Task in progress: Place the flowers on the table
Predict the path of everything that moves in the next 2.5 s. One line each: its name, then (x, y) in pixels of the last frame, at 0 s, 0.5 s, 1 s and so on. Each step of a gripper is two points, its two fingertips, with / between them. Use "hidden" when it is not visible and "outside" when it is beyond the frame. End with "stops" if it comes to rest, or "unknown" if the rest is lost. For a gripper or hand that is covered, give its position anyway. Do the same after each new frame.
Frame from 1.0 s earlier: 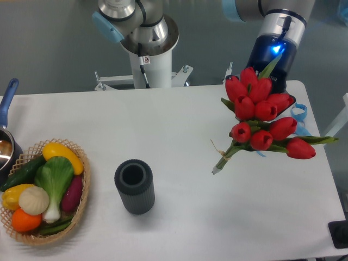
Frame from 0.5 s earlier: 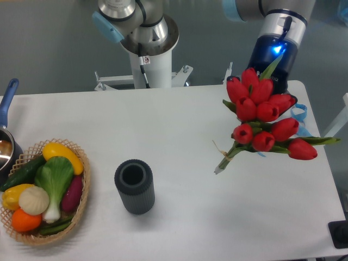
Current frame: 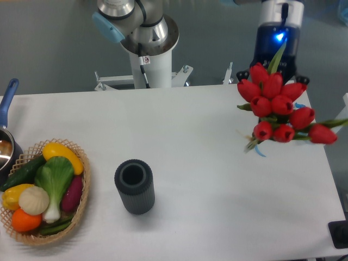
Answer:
red tulip bouquet: (279, 108) (264, 117) (238, 149) (229, 175) (223, 191) (219, 195)
gripper: (269, 124)/(259, 123) (267, 119)/(260, 119) (246, 137)/(241, 135) (237, 169)/(233, 166) (244, 183)/(220, 166) (253, 174)/(226, 159)

